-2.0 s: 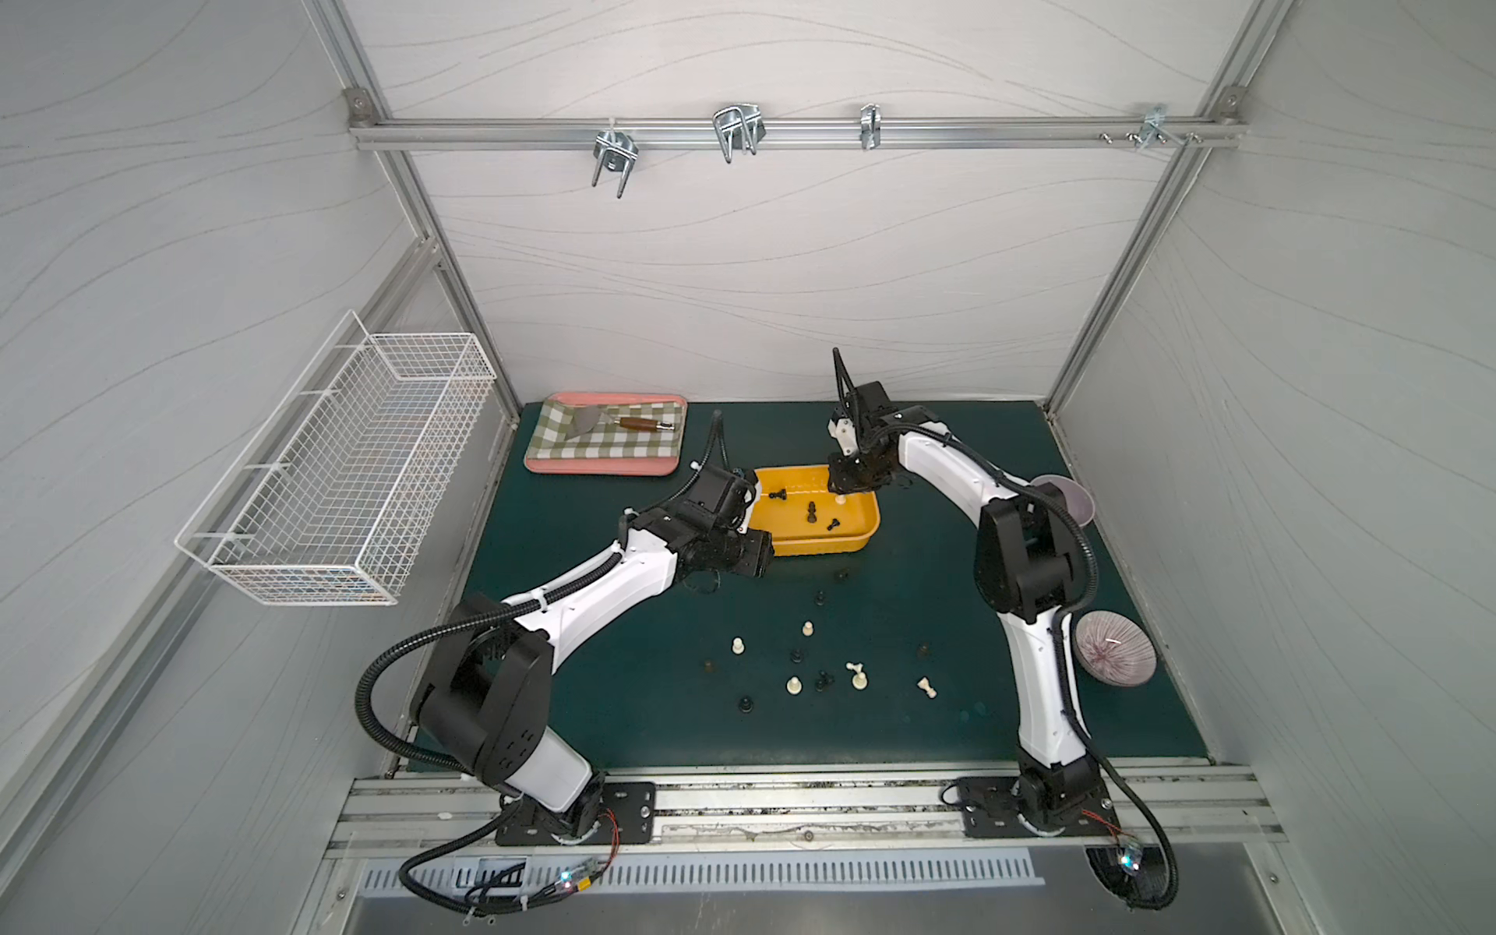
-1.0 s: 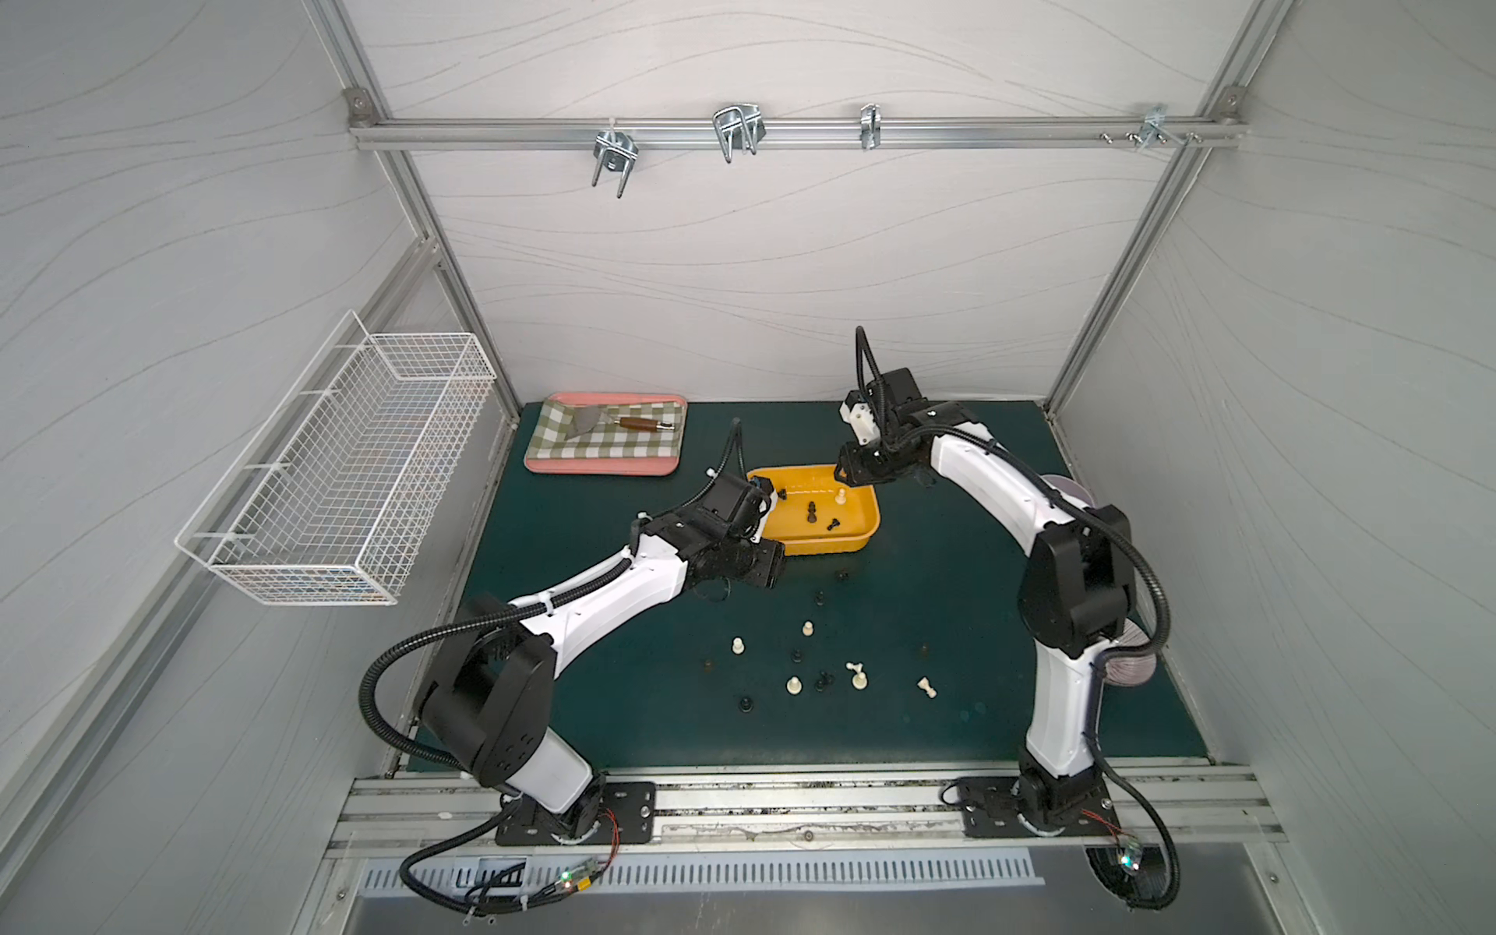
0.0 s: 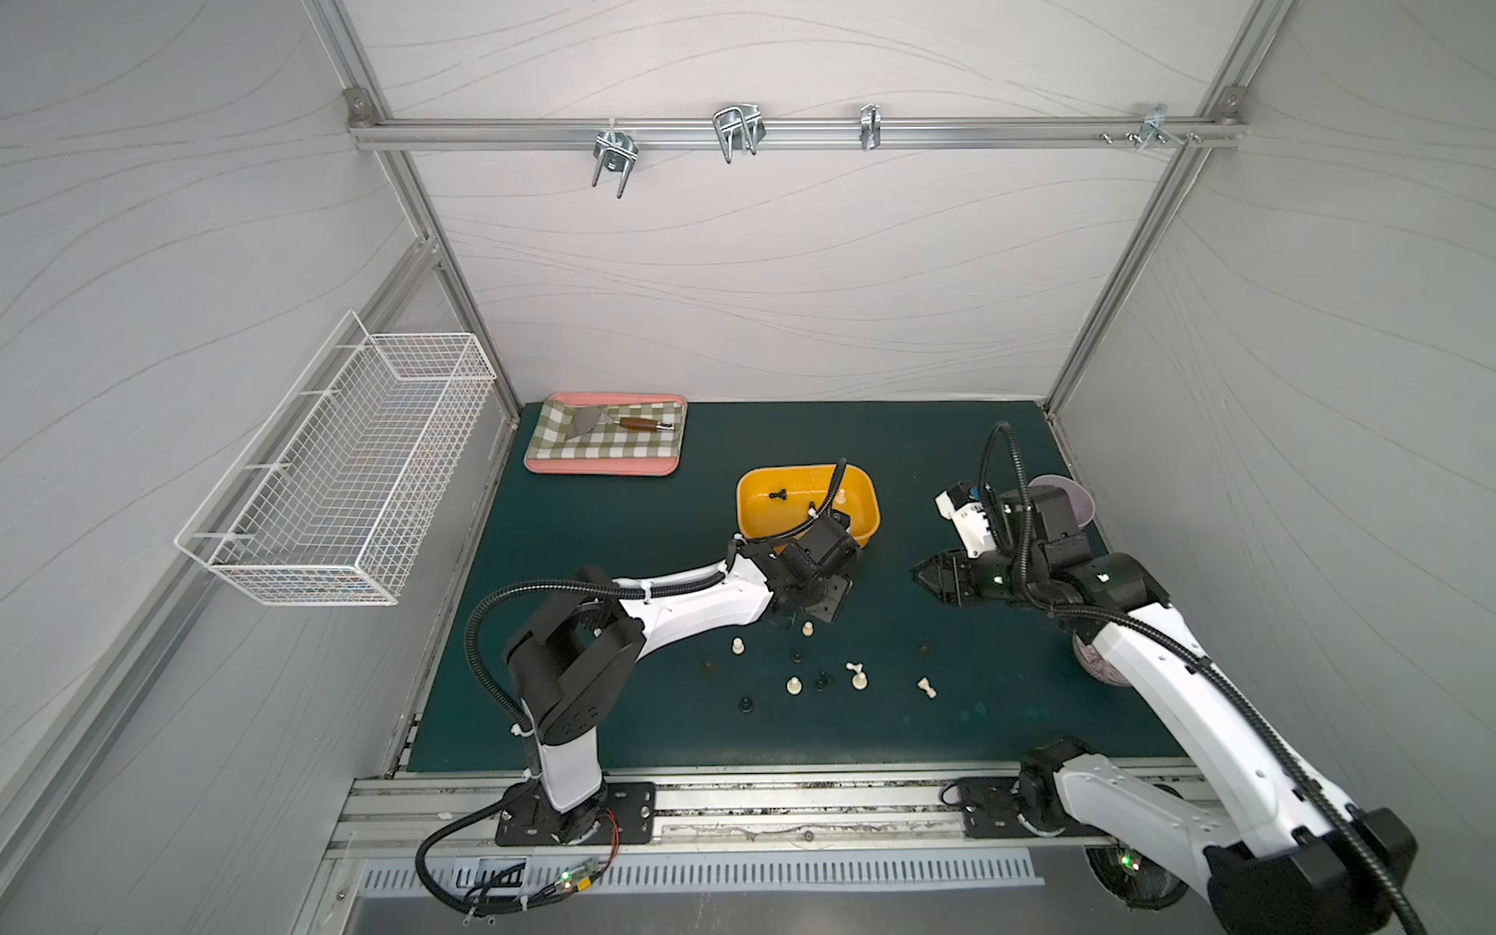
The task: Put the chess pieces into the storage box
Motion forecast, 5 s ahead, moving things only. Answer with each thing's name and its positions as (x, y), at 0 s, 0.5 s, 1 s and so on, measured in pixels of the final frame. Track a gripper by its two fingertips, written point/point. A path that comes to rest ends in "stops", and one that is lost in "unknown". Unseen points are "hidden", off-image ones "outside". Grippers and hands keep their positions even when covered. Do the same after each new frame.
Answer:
left gripper: (834, 598)/(816, 612) (830, 591)/(813, 608) (830, 592)/(813, 608) (829, 594)/(814, 607) (825, 596)/(816, 605) (822, 588)/(813, 597) (799, 530)/(794, 540) (780, 511)/(775, 520) (775, 501)/(770, 511) (775, 493)/(767, 507) (766, 502)/(756, 522)
right gripper: (921, 591)/(921, 570) (937, 612)/(940, 589) (944, 623)/(947, 599) (944, 625)/(947, 601) (945, 626)/(947, 603) (947, 626)/(947, 603) (947, 627)/(947, 604) (947, 630)/(949, 607) (947, 631)/(949, 608) (947, 632)/(949, 609) (938, 641)/(939, 618)

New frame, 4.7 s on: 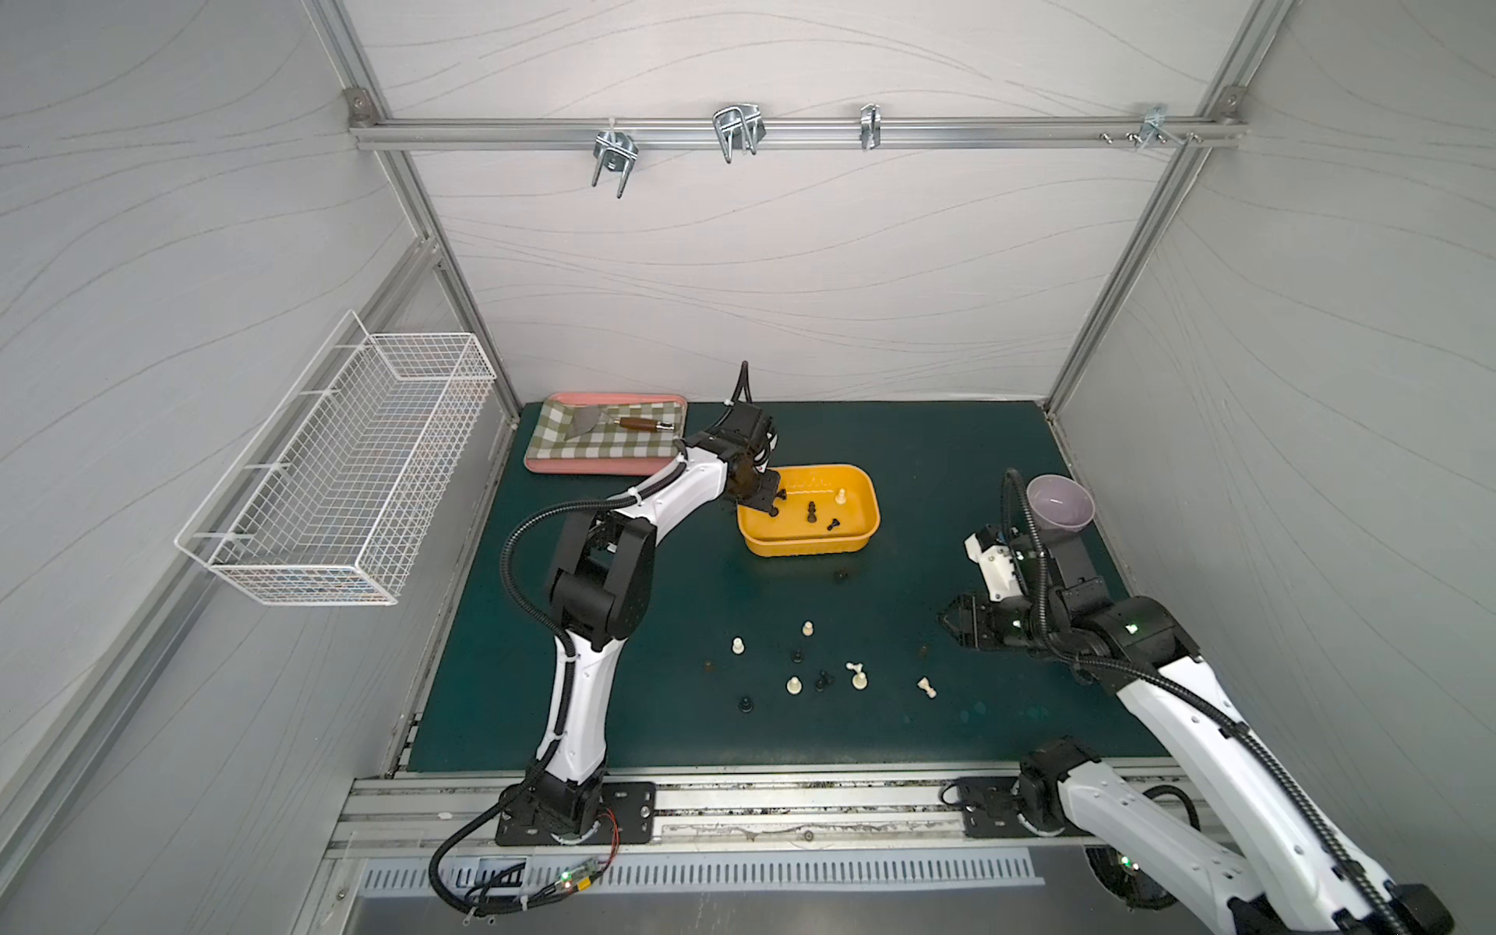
white chess piece: (860, 680) (860, 680) (860, 680) (860, 680) (860, 680) hidden hidden hidden hidden hidden (846, 596)
left gripper: (776, 489)/(764, 507) (758, 514)/(749, 534) (739, 540)/(733, 561) (736, 566)/(732, 587) (750, 575)/(743, 596) stops
right gripper: (947, 633)/(949, 610) (931, 648)/(929, 626) (916, 662)/(910, 641) (884, 687)/(872, 669) (865, 690)/(851, 671) (865, 690)/(851, 671) (863, 687)/(853, 676) (863, 685)/(855, 676) (857, 685)/(850, 676) (854, 681)/(847, 672) (853, 619)/(848, 607)

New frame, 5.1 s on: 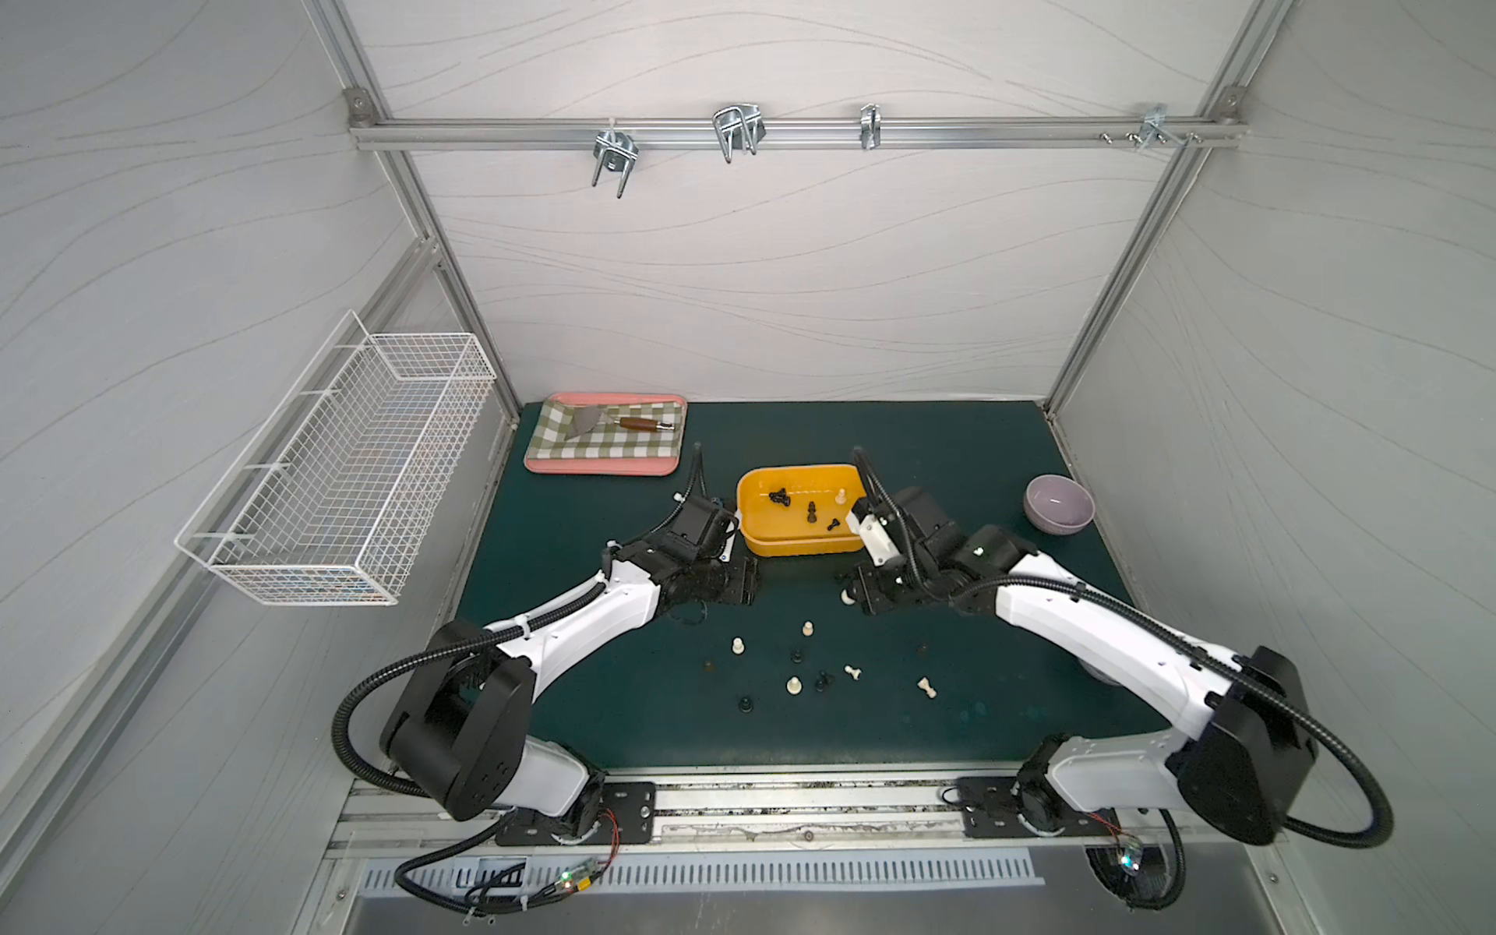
white chess piece: (846, 596) (825, 498) stops
left gripper: (753, 575)/(746, 596) (755, 580)/(748, 601) (757, 584)/(750, 605) (755, 590)/(748, 611) (753, 595)/(746, 616) (756, 605)/(747, 626) (760, 617)/(750, 638) (764, 629)/(752, 650) (785, 644)/(770, 662) (801, 646)/(783, 662) (804, 647)/(788, 662)
right gripper: (853, 603)/(849, 591) (827, 503)/(825, 491) (820, 489)/(817, 479) (822, 484)/(818, 467) (827, 478)/(822, 460) (851, 520)/(847, 501) (881, 575)/(877, 555) (910, 630)/(908, 609) (913, 640)/(910, 619) stops

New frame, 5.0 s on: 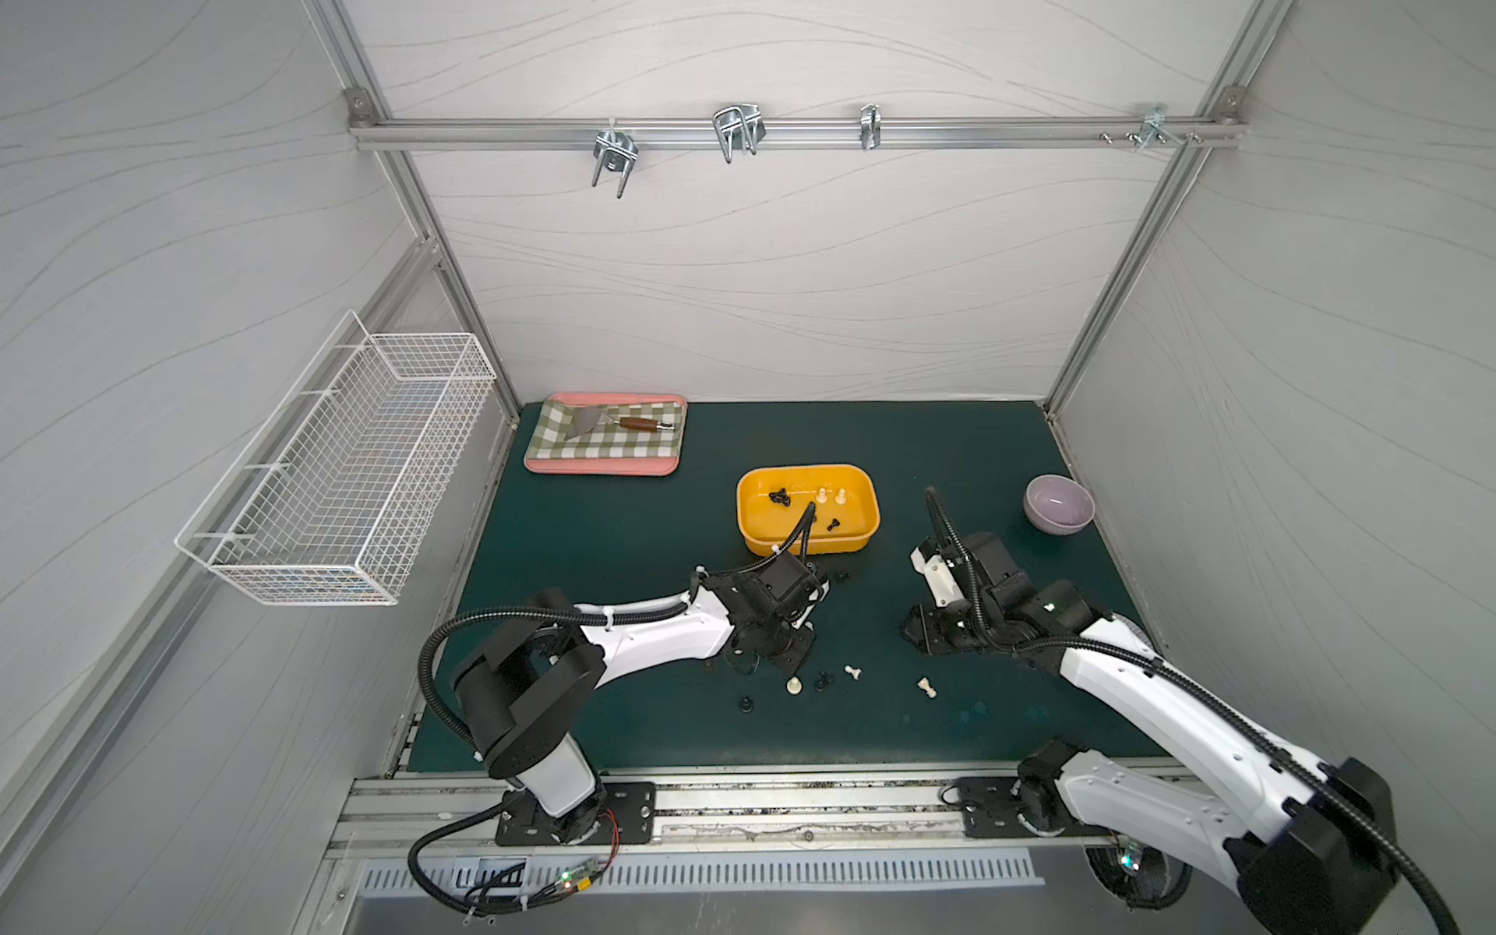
left gripper: (804, 647)/(788, 662) (799, 650)/(790, 659) (801, 644)/(792, 653) (796, 581)/(791, 590) (804, 517)/(801, 526) (808, 486)/(804, 496) (806, 482)/(800, 492) (809, 484)/(795, 498) (807, 460)/(798, 480) (789, 469)/(783, 490) (761, 510)/(756, 531)
right gripper: (909, 643)/(907, 622) (909, 643)/(907, 622) (911, 645)/(909, 624) (913, 645)/(911, 624) (918, 649)/(915, 628) (922, 653)/(919, 632) (925, 656)/(922, 635) (926, 657)/(923, 636) (926, 659)/(923, 637) (920, 667)/(915, 646) (904, 681)/(894, 660)

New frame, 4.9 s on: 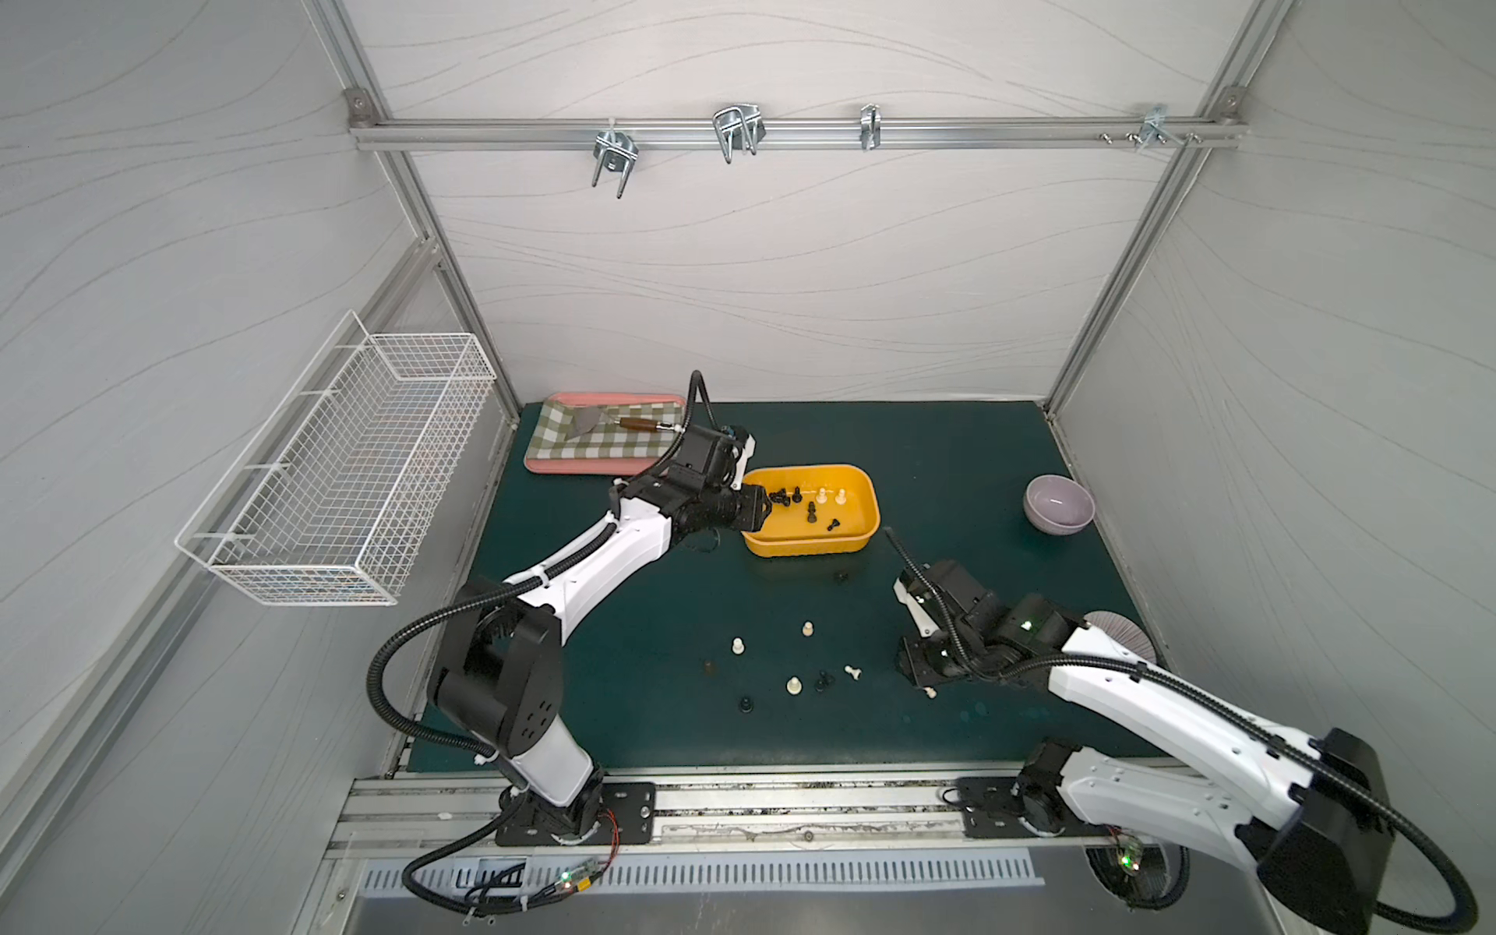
black chess piece: (825, 678) (825, 678) hidden hidden hidden hidden hidden hidden (819, 524) (799, 510) (789, 506)
left gripper: (764, 503)/(760, 524) (738, 555)/(735, 576) (727, 577)/(724, 598) (725, 580)/(722, 601) stops
right gripper: (909, 680)/(900, 659) (867, 685)/(854, 666) (842, 687)/(827, 670) (832, 686)/(819, 671) (831, 684)/(821, 672) (830, 683)/(823, 673) (839, 658)/(832, 648) (838, 606)/(832, 596) (821, 528)/(817, 519) (801, 515)/(796, 506) (792, 511)/(787, 502)

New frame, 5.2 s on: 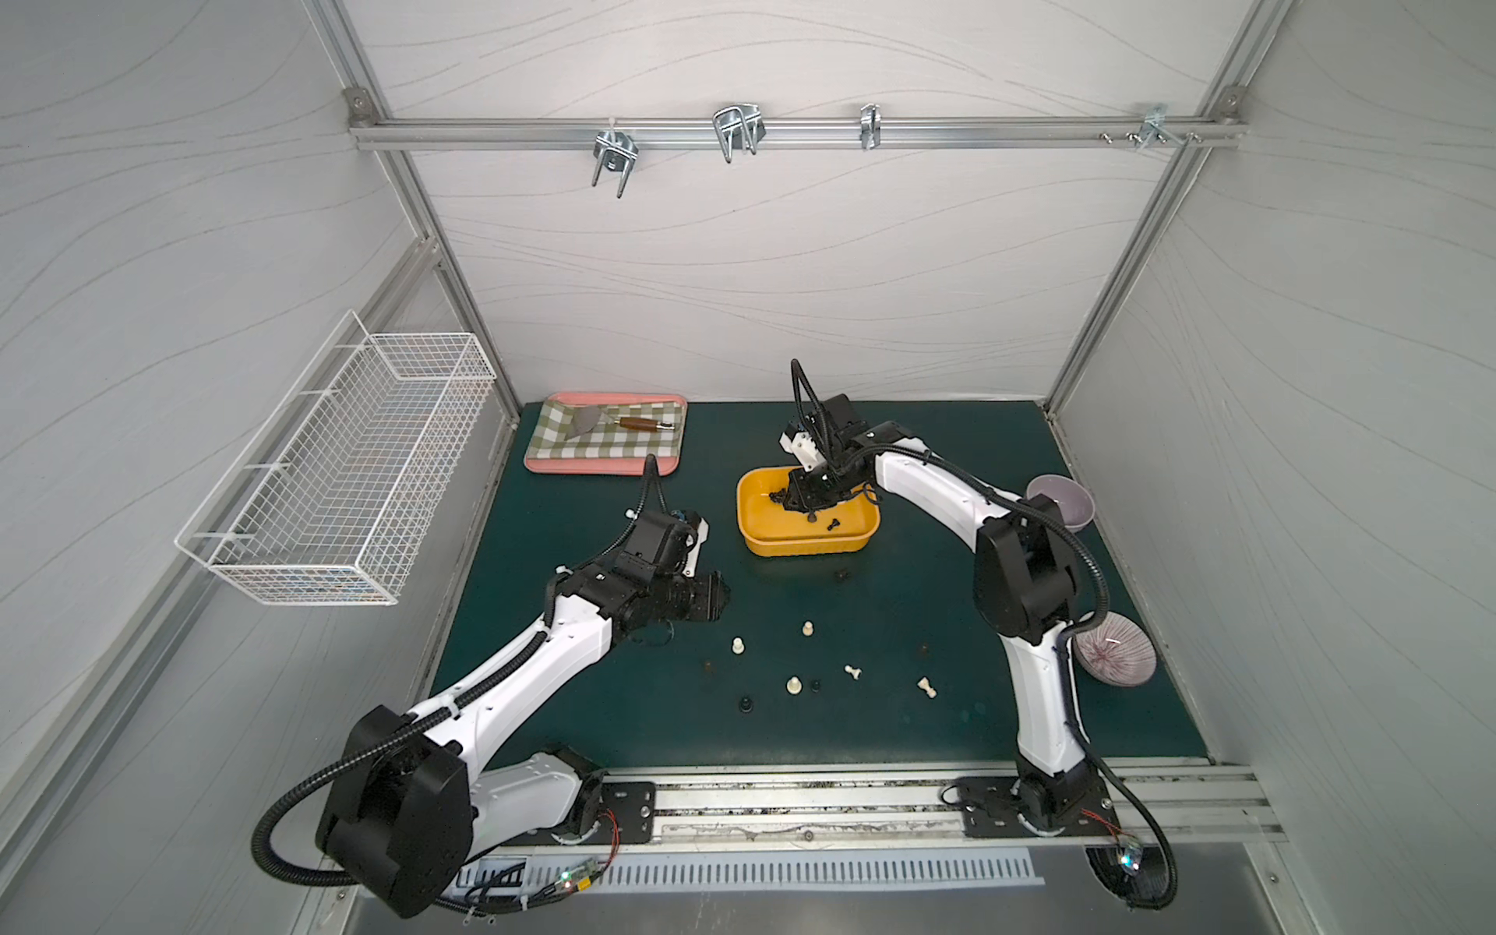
black chess piece: (788, 505) (781, 538) (781, 538) (781, 538) hidden hidden hidden hidden hidden hidden (781, 538)
left gripper: (725, 591)/(720, 612) (726, 593)/(722, 615) (725, 599)/(721, 620) (744, 622)/(735, 643) (783, 630)/(769, 650) (812, 625)/(797, 642) (820, 622)/(802, 638) (818, 624)/(802, 638) (813, 626)/(804, 636) (814, 573)/(806, 582) (804, 510)/(799, 519)
right gripper: (790, 510)/(785, 500) (800, 518)/(794, 498) (826, 534)/(821, 515) (868, 581)/(864, 561) (895, 618)/(894, 597) (900, 624)/(900, 603) stops

